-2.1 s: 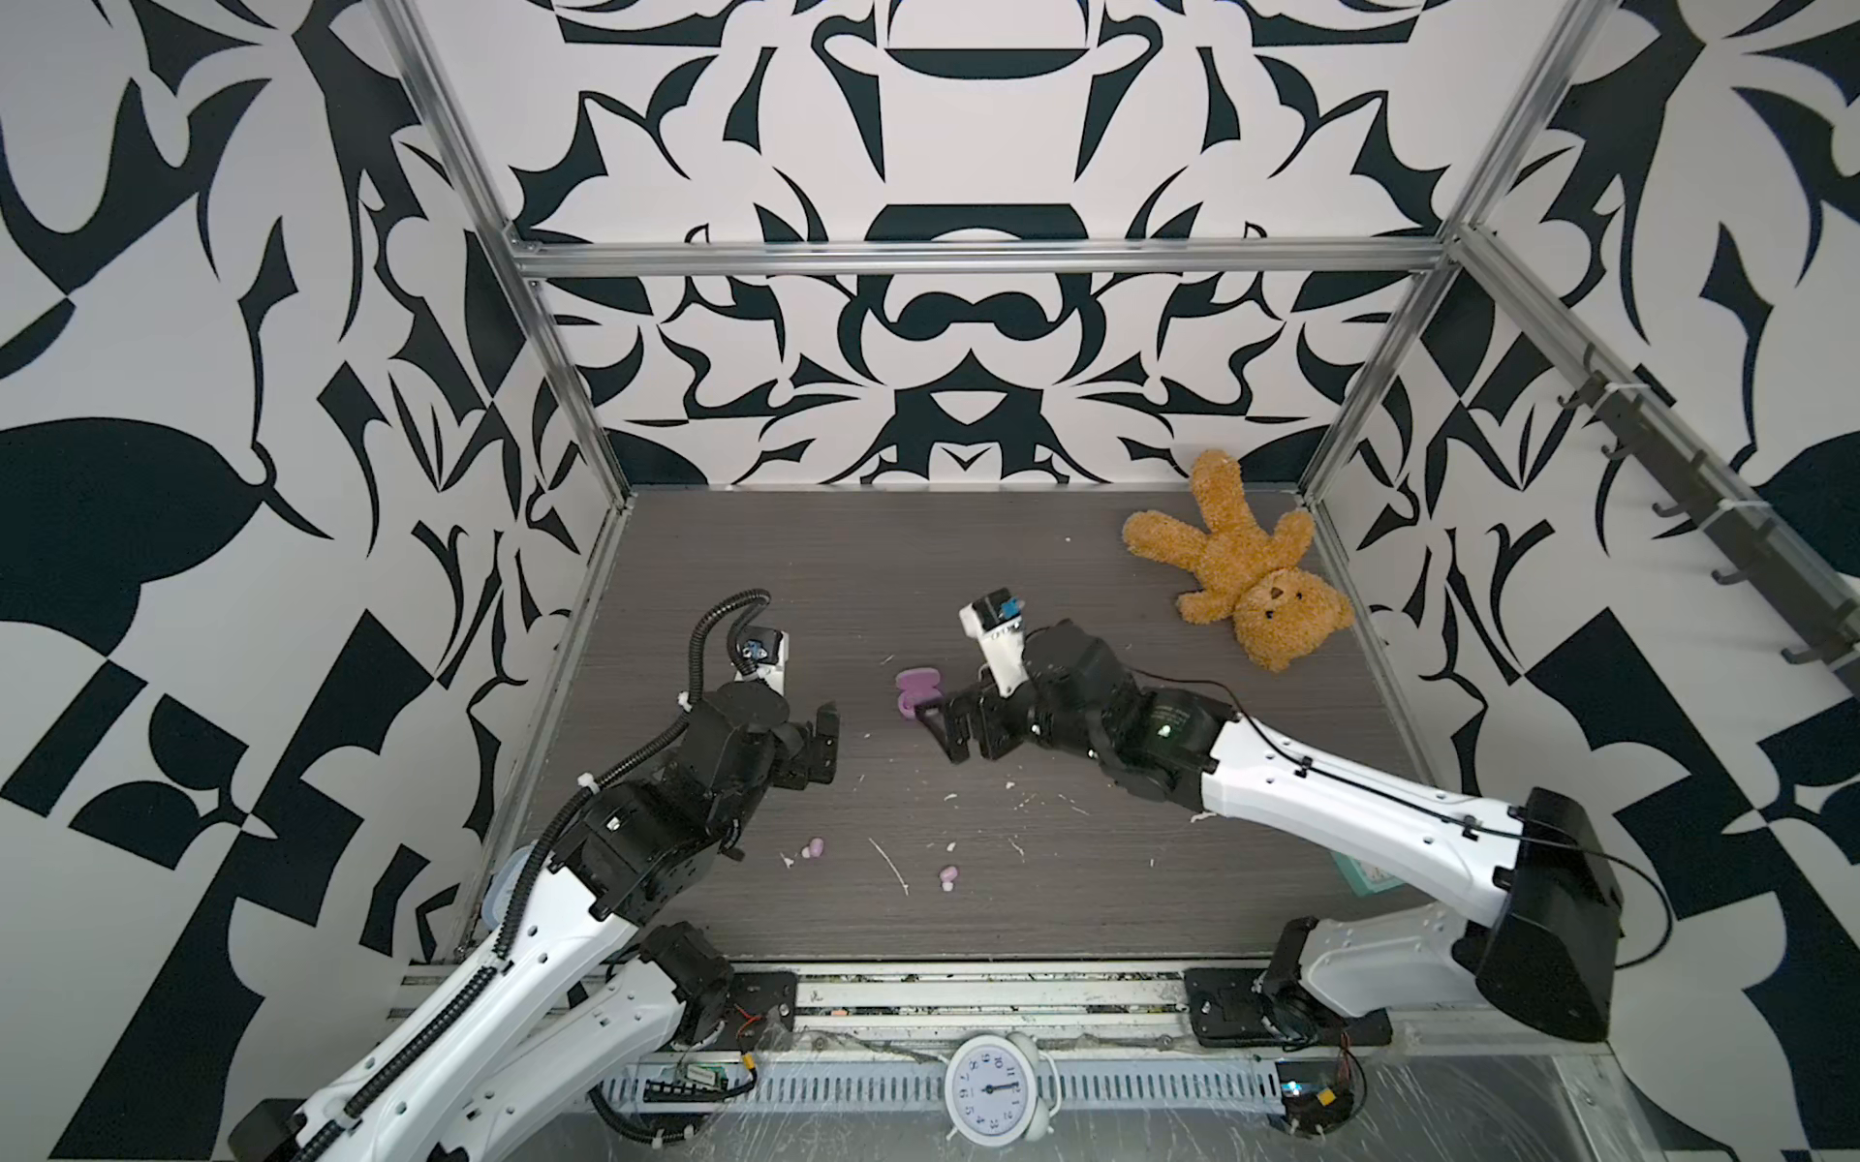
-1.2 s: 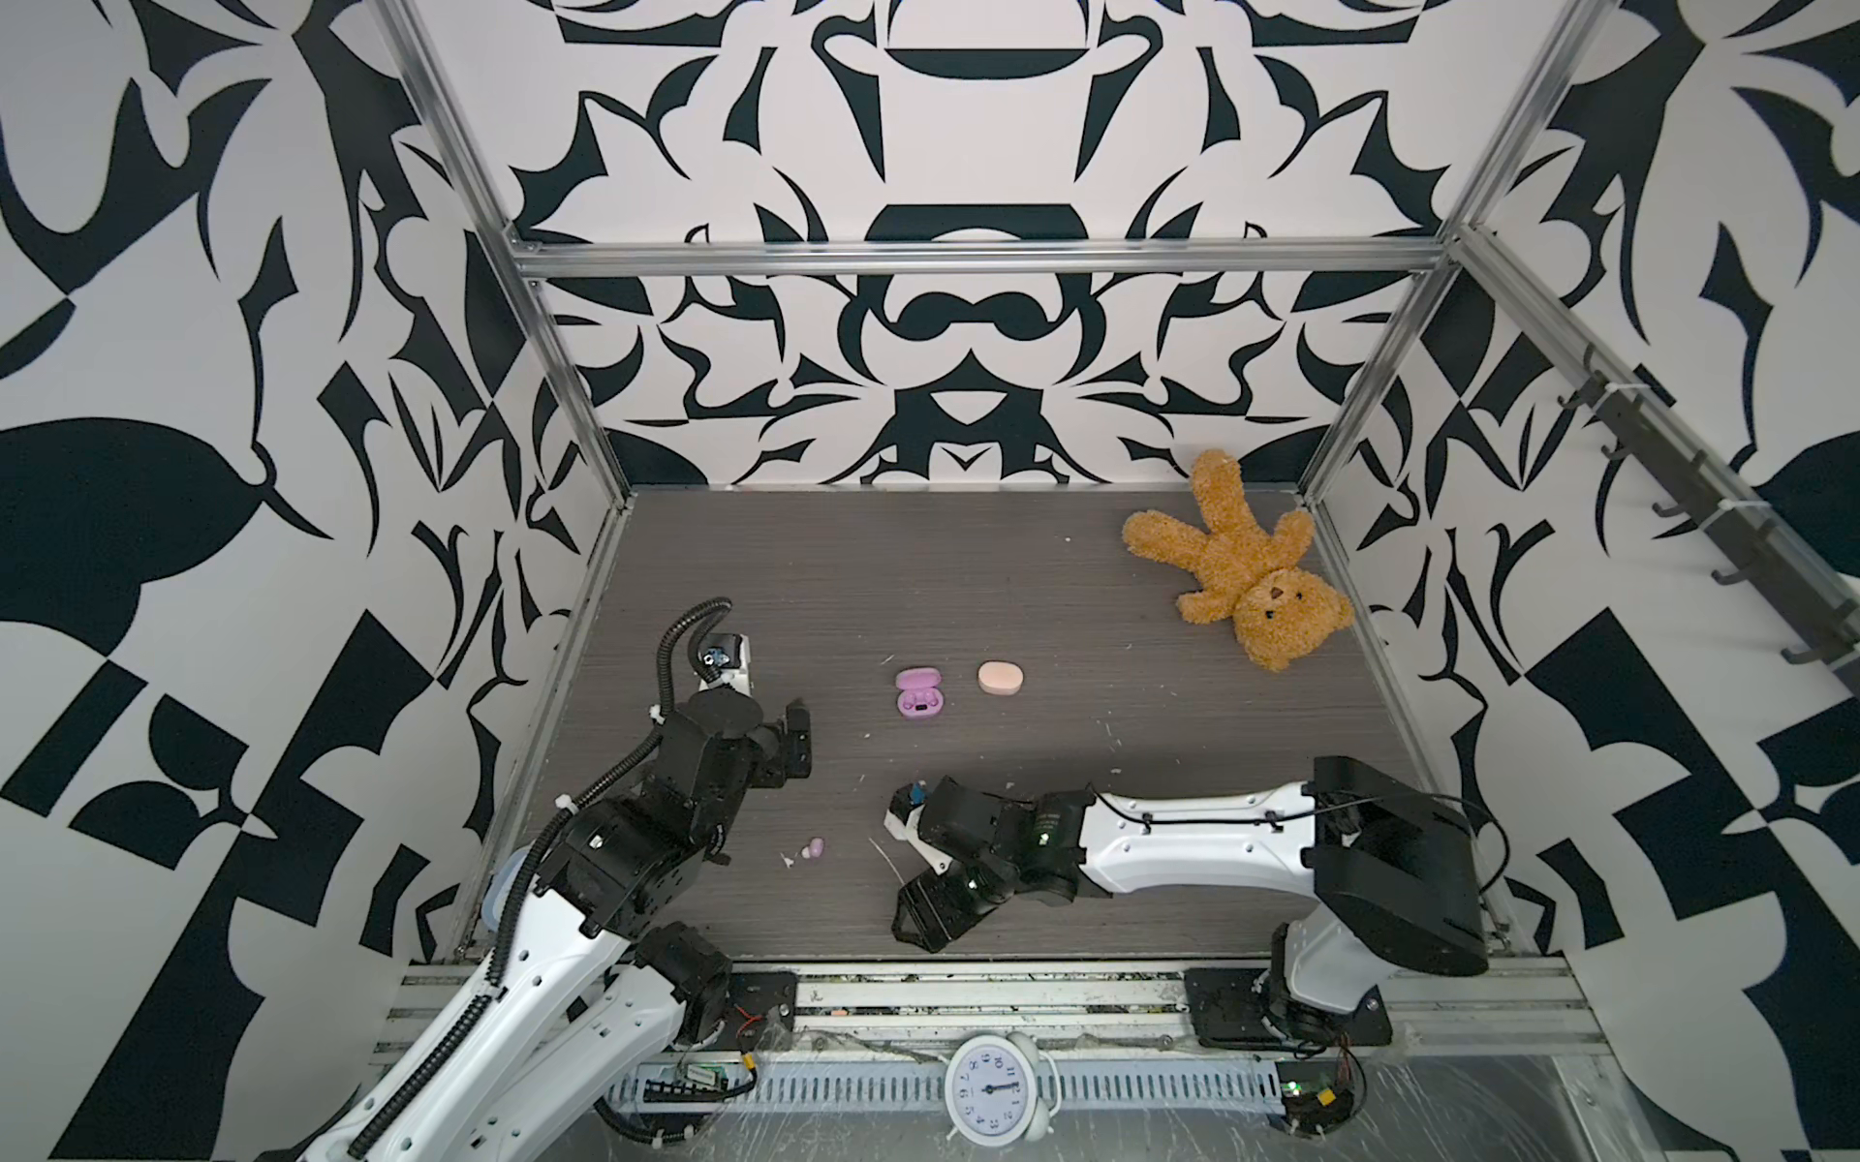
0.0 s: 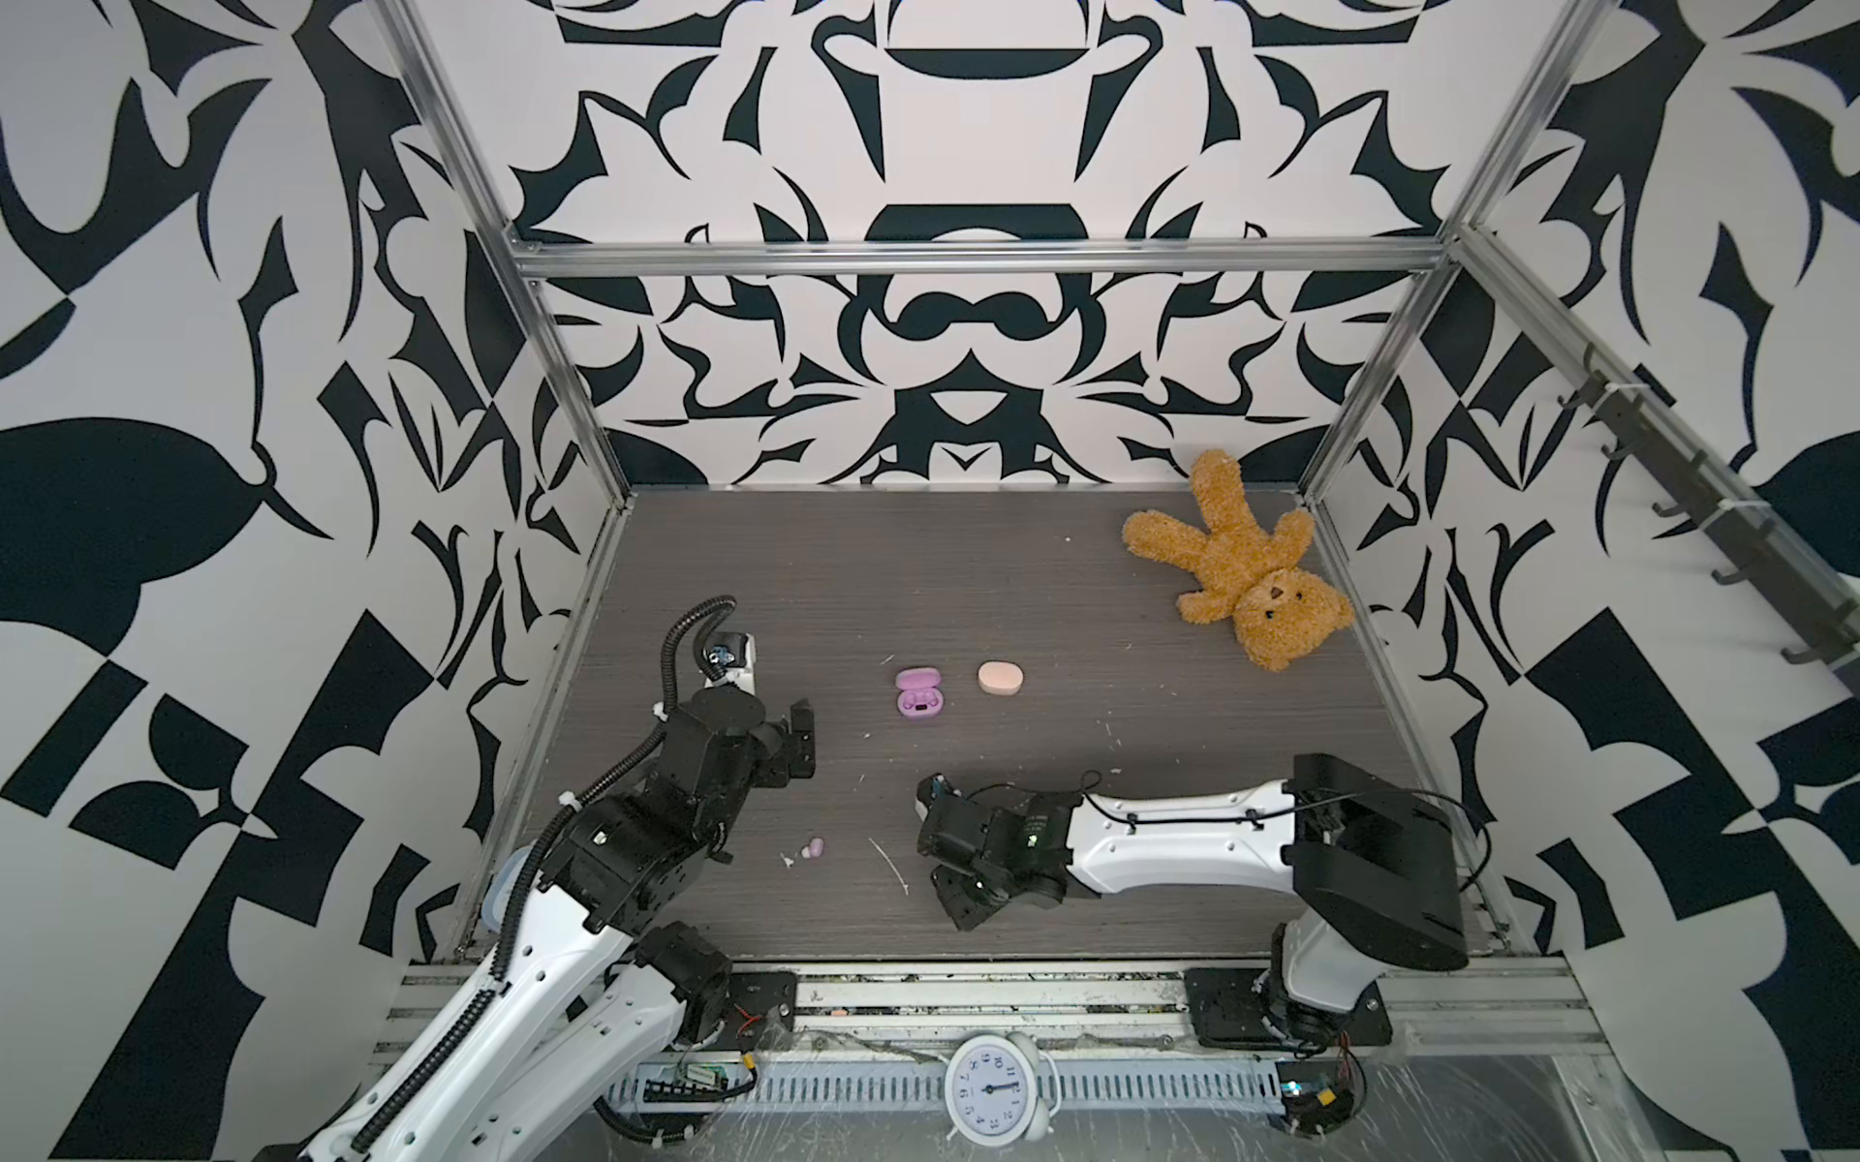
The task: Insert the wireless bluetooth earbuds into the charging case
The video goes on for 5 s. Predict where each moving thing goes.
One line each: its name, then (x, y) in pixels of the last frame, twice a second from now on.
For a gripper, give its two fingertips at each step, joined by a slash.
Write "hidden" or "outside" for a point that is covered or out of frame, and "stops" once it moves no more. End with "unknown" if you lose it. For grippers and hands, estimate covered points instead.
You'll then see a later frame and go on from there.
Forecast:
robot's right gripper: (943, 899)/(969, 882) (940, 876)/(967, 859) (939, 877)/(962, 861) (937, 875)/(958, 860) (941, 877)/(958, 864) (943, 875)/(957, 863) (948, 868)/(958, 859) (945, 847)/(955, 838) (929, 722)/(938, 716) (918, 705)/(926, 698) (917, 697)/(925, 691)

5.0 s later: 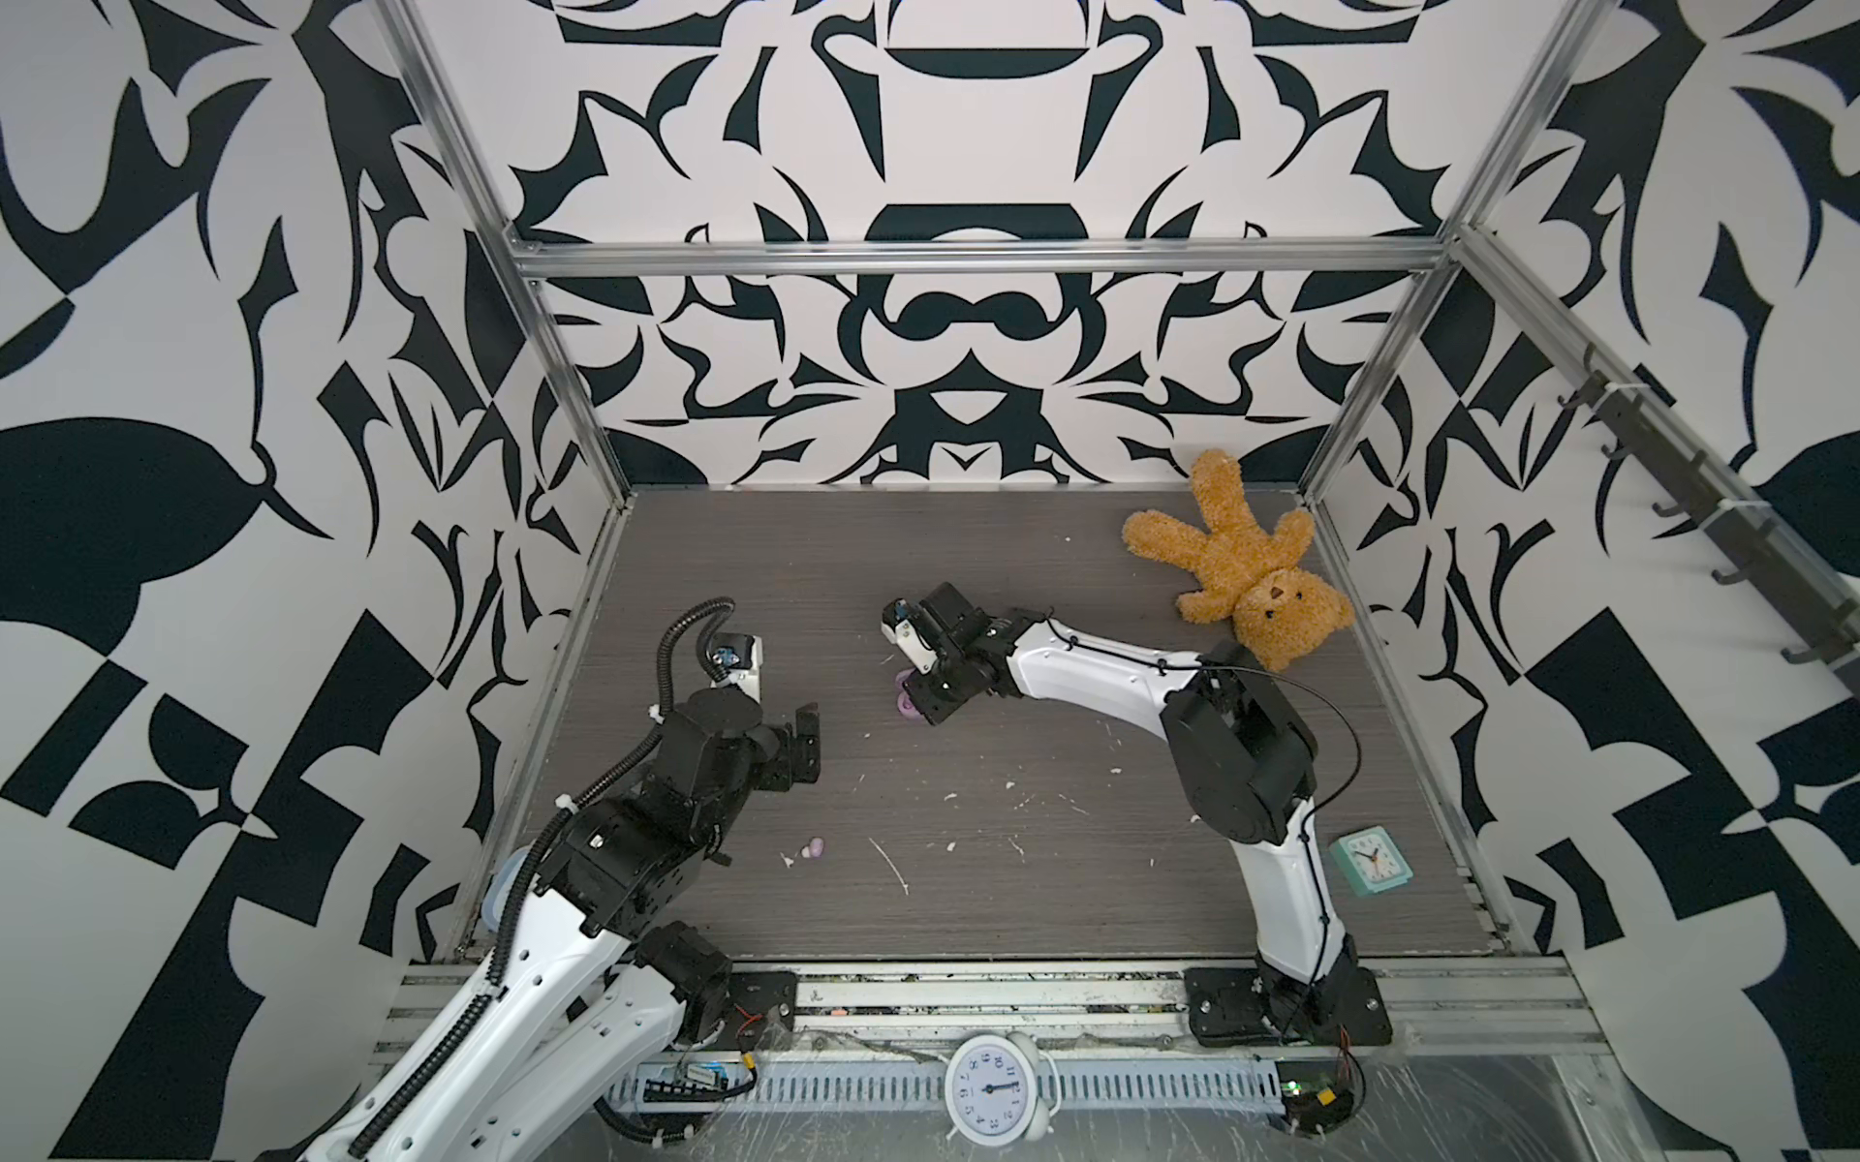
robot's right gripper: (917, 697)/(925, 691) (919, 695)/(927, 688) (920, 698)/(928, 692) (920, 698)/(930, 690) (921, 701)/(938, 688) (920, 699)/(952, 684) (851, 806)/(898, 793) (823, 848)/(857, 839) (809, 850)/(841, 842) (811, 852)/(834, 846) (811, 852)/(827, 847)

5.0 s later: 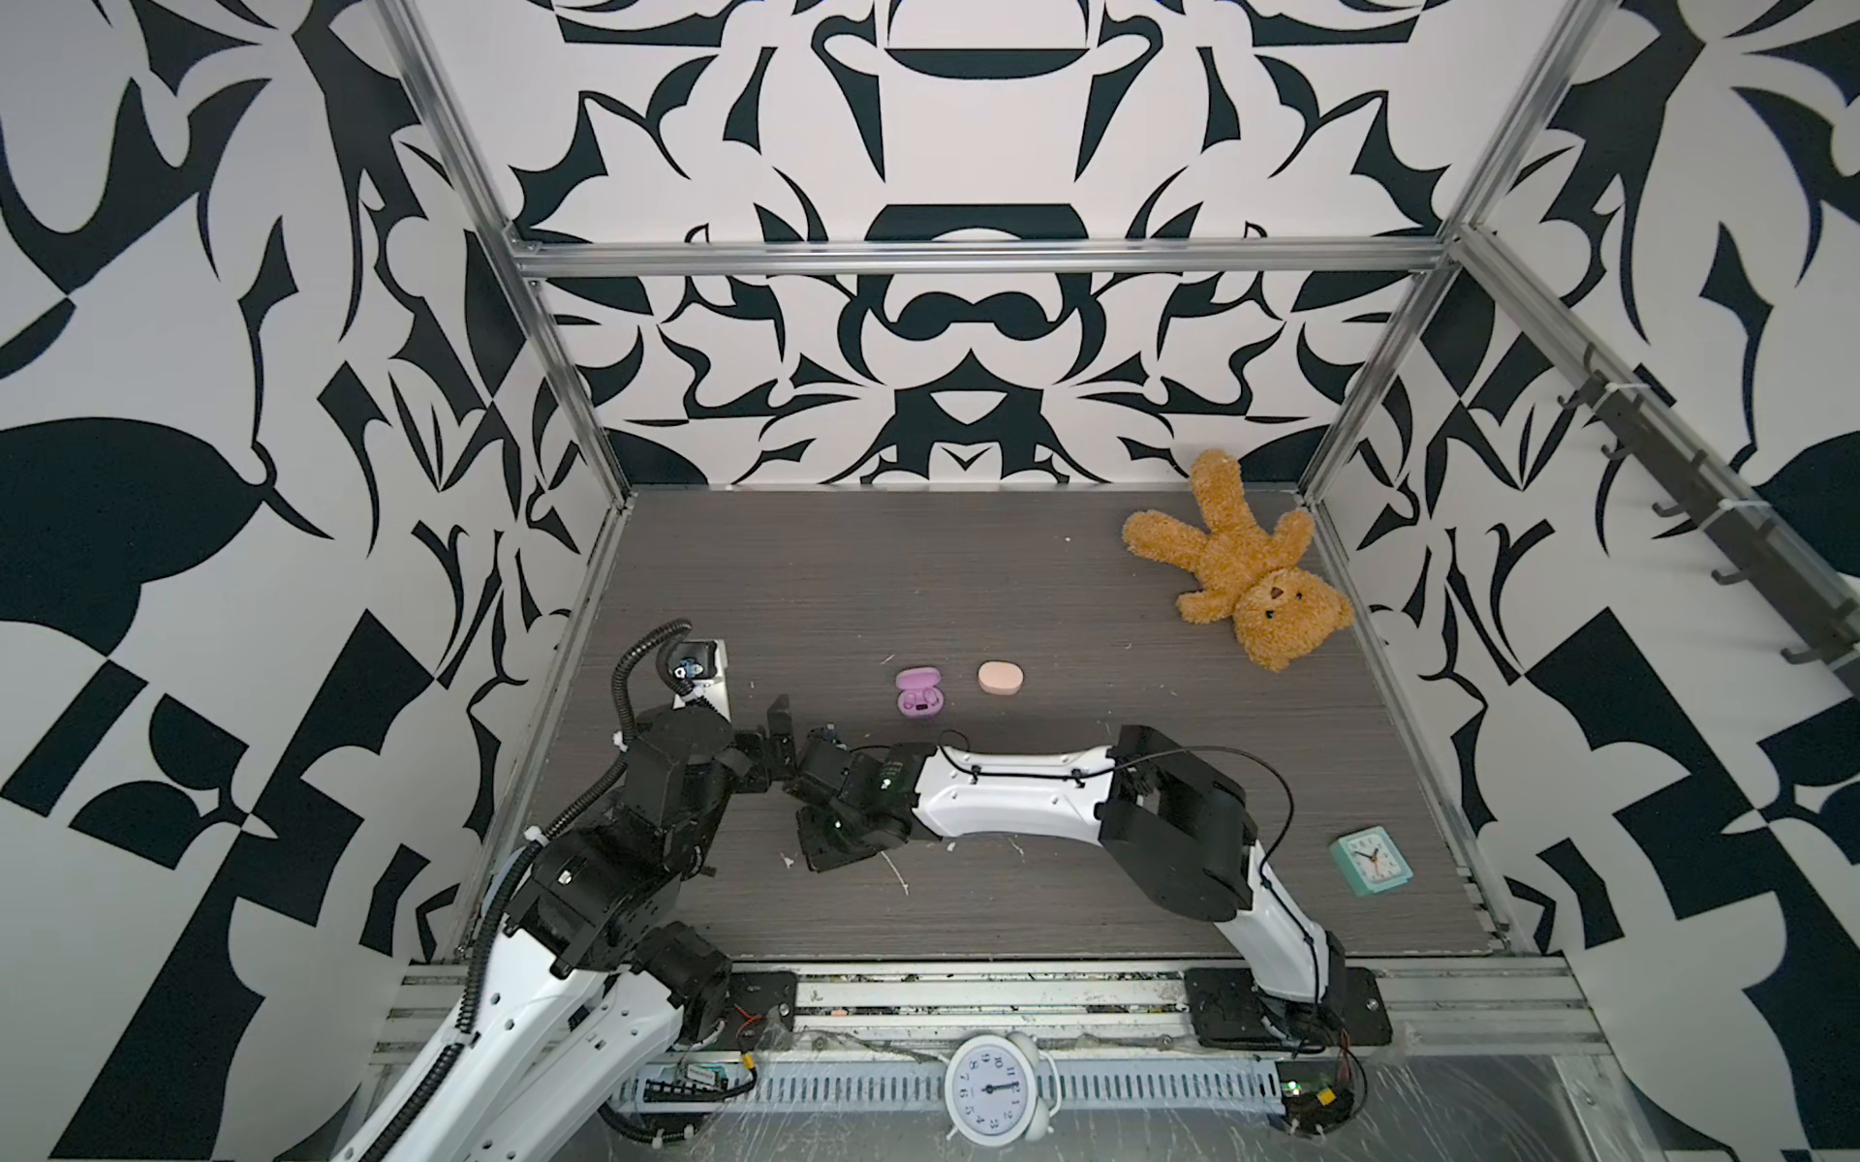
robot's right gripper: (811, 852)/(827, 847) (806, 849)/(820, 845) (799, 848)/(815, 843) (799, 847)/(810, 843) (836, 811)/(847, 808) (889, 701)/(899, 700) (909, 701)/(919, 701) (907, 692)/(916, 691) (906, 695)/(916, 695) (898, 698)/(916, 698) (874, 689)/(912, 688)

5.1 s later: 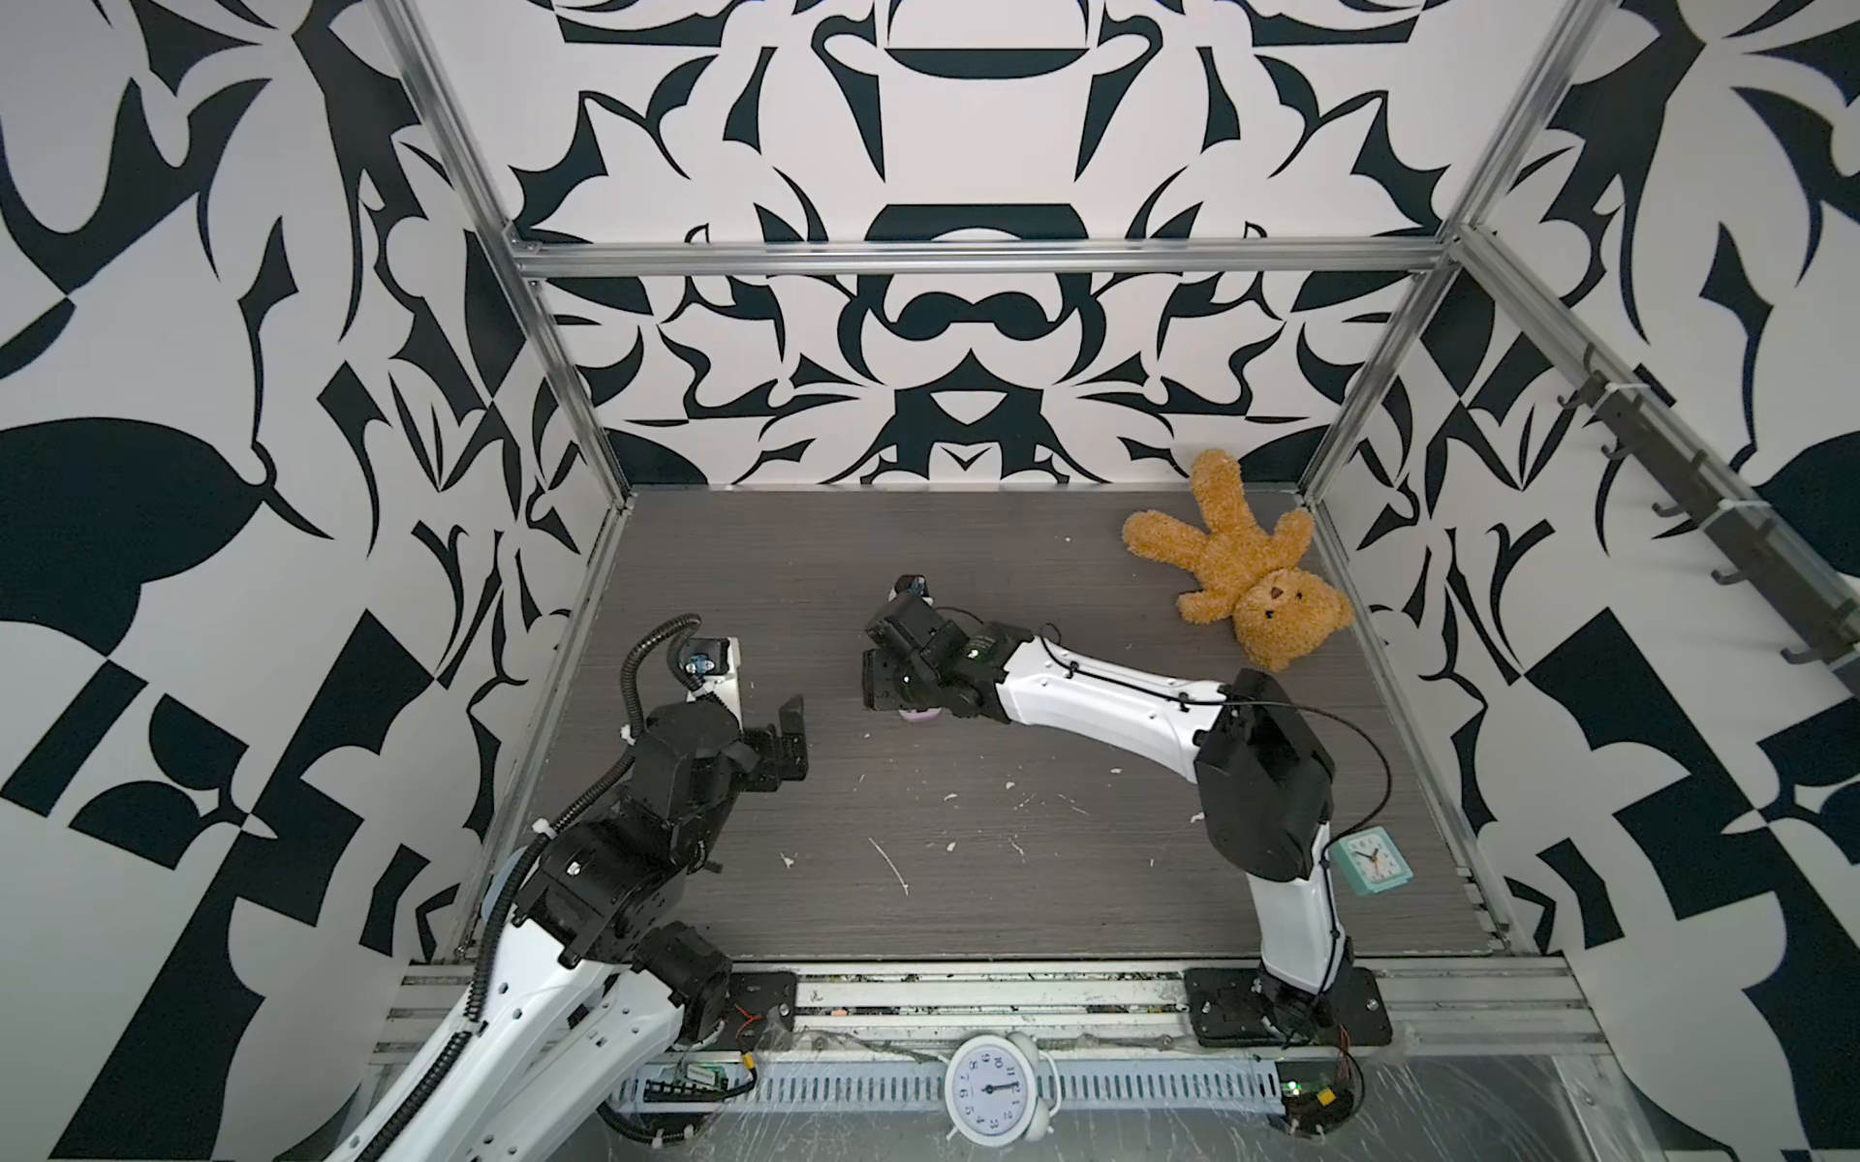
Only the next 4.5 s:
robot's left gripper: (711, 699)/(800, 701) (713, 699)/(802, 702) (713, 699)/(802, 702) (713, 700)/(802, 703) (713, 700)/(802, 703) (714, 701)/(803, 703) (719, 692)/(804, 700) (696, 667)/(773, 665) (698, 661)/(770, 657) (699, 652)/(771, 648)
robot's right gripper: (866, 678)/(913, 676) (870, 624)/(929, 620) (859, 663)/(914, 653) (862, 678)/(917, 668) (871, 689)/(927, 680) (1011, 608)/(1090, 590) (1194, 648)/(1280, 654) (1180, 677)/(1256, 676) (1197, 662)/(1273, 673) (1194, 661)/(1269, 671)

